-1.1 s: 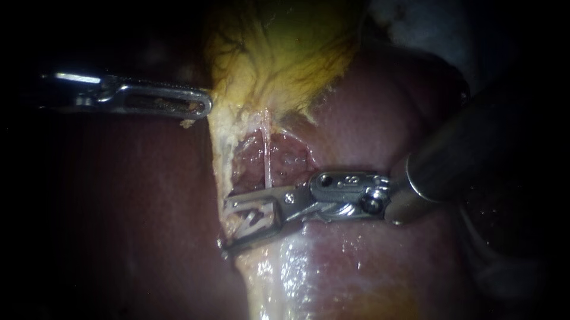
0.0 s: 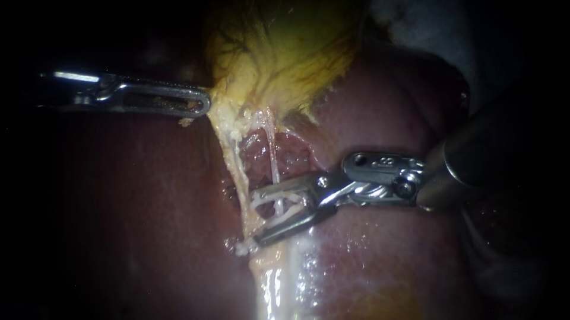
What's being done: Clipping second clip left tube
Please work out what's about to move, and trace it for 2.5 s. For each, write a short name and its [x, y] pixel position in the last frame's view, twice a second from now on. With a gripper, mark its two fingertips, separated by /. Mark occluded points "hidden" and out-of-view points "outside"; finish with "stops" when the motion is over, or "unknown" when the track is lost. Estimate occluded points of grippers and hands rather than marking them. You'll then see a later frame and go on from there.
white surgical clip: [277, 207] [278, 202] [270, 206] [248, 225] [245, 227] [242, 228]
right gripper: [250, 198]/[253, 242] [252, 193]/[256, 231] [243, 198]/[250, 233] [217, 220]/[230, 254] [215, 227]/[222, 246] [214, 231]/[217, 242]

